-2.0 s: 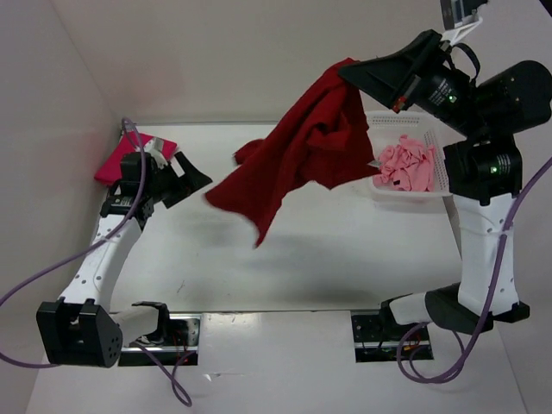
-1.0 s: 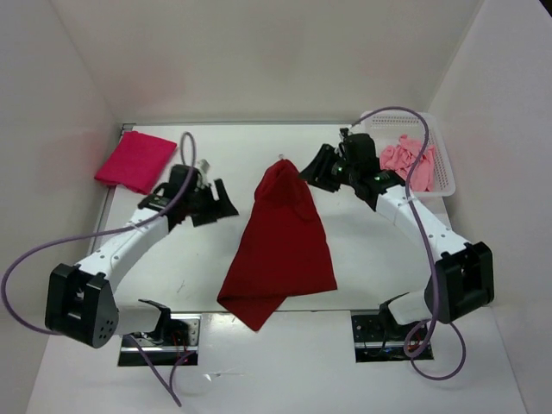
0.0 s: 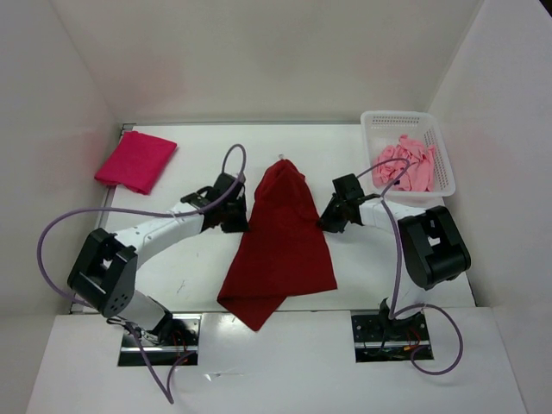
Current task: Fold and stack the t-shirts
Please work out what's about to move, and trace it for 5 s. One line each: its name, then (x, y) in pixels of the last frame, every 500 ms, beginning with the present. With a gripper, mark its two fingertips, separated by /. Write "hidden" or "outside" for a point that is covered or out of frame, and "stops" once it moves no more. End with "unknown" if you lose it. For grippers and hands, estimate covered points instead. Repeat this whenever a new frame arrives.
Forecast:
dark red t-shirt: (278, 248) (271, 242) (263, 232) (263, 231) (259, 223) (250, 202) (254, 202) (258, 202) (260, 191) (266, 182) (274, 177)
robot's left gripper: (248, 230)/(248, 230) (230, 198)/(231, 198) (200, 185)/(224, 181) (242, 240)/(267, 243) (253, 251)/(264, 254) (217, 205)/(218, 205) (194, 213)/(219, 209) (200, 234)/(223, 231) (212, 207)/(212, 207) (191, 158)/(191, 158) (207, 162)/(207, 162)
robot's right gripper: (317, 226)/(320, 227) (296, 182)/(296, 182) (246, 155)/(255, 161) (303, 207)/(308, 210) (294, 209)/(299, 212) (306, 192)/(306, 192) (327, 189)/(332, 193) (305, 214)/(315, 221) (318, 203)/(318, 203) (346, 148)/(346, 148) (337, 143)/(337, 143)

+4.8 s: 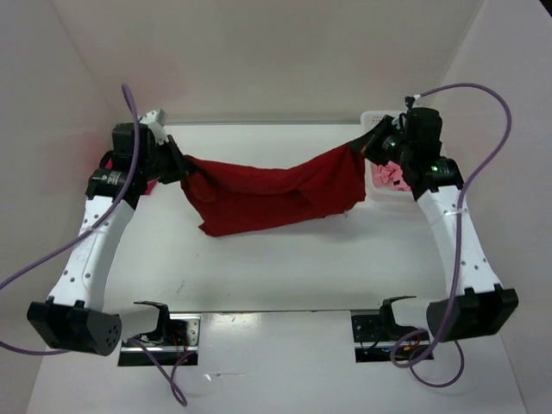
dark red t-shirt: (276, 191) (271, 157) (265, 199) (265, 210) (266, 210) (267, 208) (273, 201) (276, 194) stops
robot's left gripper: (194, 167)/(194, 167) (204, 121)/(204, 121) (179, 198)/(197, 183) (184, 210)/(210, 206) (189, 223)/(206, 223) (188, 215)/(188, 215) (179, 163)/(179, 163) (174, 177)/(192, 169) (203, 217)/(206, 215) (209, 203)/(213, 200) (204, 200)/(208, 197)
robot's right gripper: (350, 144)/(350, 144) (340, 102)/(340, 102) (343, 212)/(343, 212) (346, 213)/(346, 213) (347, 213)/(347, 213) (347, 212)/(347, 212) (351, 204)/(351, 204) (347, 186)/(347, 186) (346, 181)/(346, 181) stops

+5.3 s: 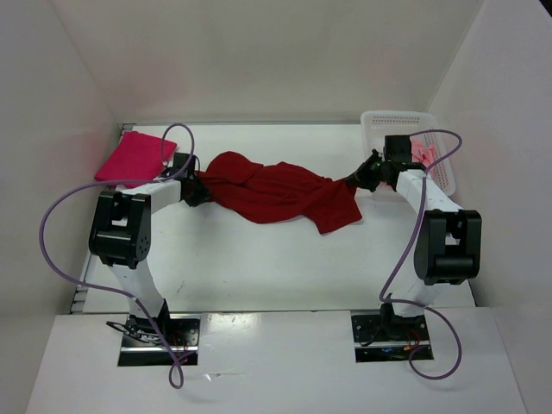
dark red t-shirt: (278, 191) (276, 190) (273, 192) (271, 194) (270, 193) (268, 194) (267, 194) (262, 187) (278, 172) (292, 181) (259, 192)
robot's left gripper: (205, 199)/(206, 199) (208, 198)/(208, 198) (162, 181)/(162, 181) (168, 201)/(168, 201) (156, 183)/(156, 183) (160, 177)/(160, 177) (163, 178)/(163, 178) (170, 170)/(170, 170) (135, 101)/(135, 101) (120, 71)/(120, 71) (142, 92)/(142, 92)
robot's right gripper: (347, 179)/(347, 179) (347, 182)/(347, 182) (356, 192)/(357, 192) (360, 209)/(368, 217) (350, 231)/(357, 237) (341, 232)/(347, 238) (346, 231)/(348, 233) (351, 190)/(351, 190) (417, 94)/(417, 94) (420, 44)/(420, 44) (332, 66)/(332, 66)

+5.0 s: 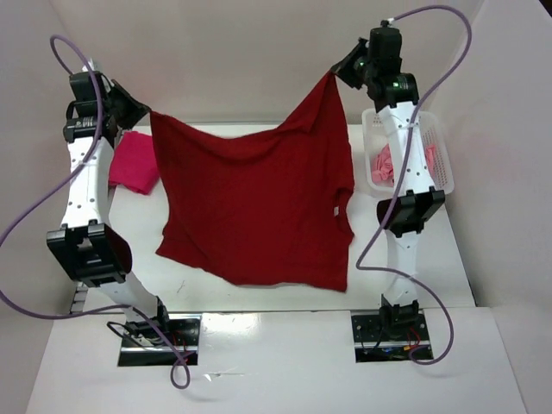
dark red t-shirt: (263, 202) (253, 119) (267, 137) (261, 174) (257, 176) (257, 172) stops
robot's left gripper: (148, 106)/(148, 106) (83, 28)/(83, 28) (144, 156)/(144, 156) (158, 211)/(158, 211) (157, 195)/(157, 195) (157, 181)/(157, 181) (158, 181)/(160, 179) (149, 178)/(159, 168) (168, 209)/(172, 203) (173, 211)/(177, 205) (176, 208)/(177, 206)
robot's right gripper: (333, 66)/(333, 66) (398, 3)/(398, 3) (355, 173)/(355, 173) (355, 233)/(355, 233) (354, 194)/(354, 194) (343, 149)/(343, 149) (330, 137)/(330, 137) (339, 147)/(339, 147) (340, 201)/(344, 205) (340, 191)/(344, 197) (341, 189)/(345, 196)

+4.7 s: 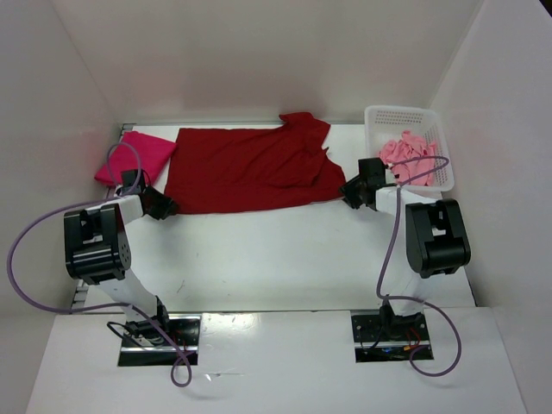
dark red t-shirt: (257, 169) (257, 169) (259, 170) (269, 182) (276, 190) stops
robot's left gripper: (175, 209)/(177, 206) (176, 207)/(176, 207) (174, 209)/(174, 209) (165, 220)/(165, 220) (160, 231)/(171, 217) (208, 211)/(209, 210) (214, 224)/(216, 222) (206, 229)/(208, 227) (204, 225)/(207, 224) (204, 222)/(207, 220) (215, 232)/(217, 230)
robot's right gripper: (340, 191)/(344, 198) (340, 190)/(343, 195) (338, 197)/(338, 197) (358, 224)/(358, 224) (360, 227)/(364, 233) (331, 223)/(336, 227) (327, 221)/(333, 225) (326, 206)/(326, 206) (307, 187)/(307, 188) (311, 189)/(312, 190) (298, 225)/(298, 225)

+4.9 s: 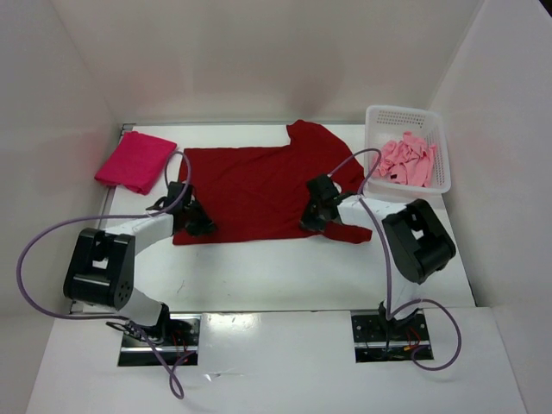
dark red t-shirt: (276, 191) (272, 200) (268, 210) stops
robot's left gripper: (213, 230)/(216, 228) (197, 247)/(200, 243) (193, 217)/(193, 216) (183, 180)/(185, 179) (168, 163)/(178, 157) (172, 165)/(176, 162) (176, 164)/(176, 164) (169, 165)/(182, 158) (172, 167)/(179, 163) (176, 168)/(176, 168) (172, 166)/(172, 166)
robot's right gripper: (301, 226)/(301, 226) (284, 246)/(284, 246) (301, 259)/(302, 259) (294, 166)/(294, 166) (293, 146)/(293, 146) (302, 127)/(306, 129) (319, 135)/(327, 139) (316, 136)/(326, 141) (313, 138)/(316, 139) (313, 130)/(313, 130) (318, 136)/(318, 136)

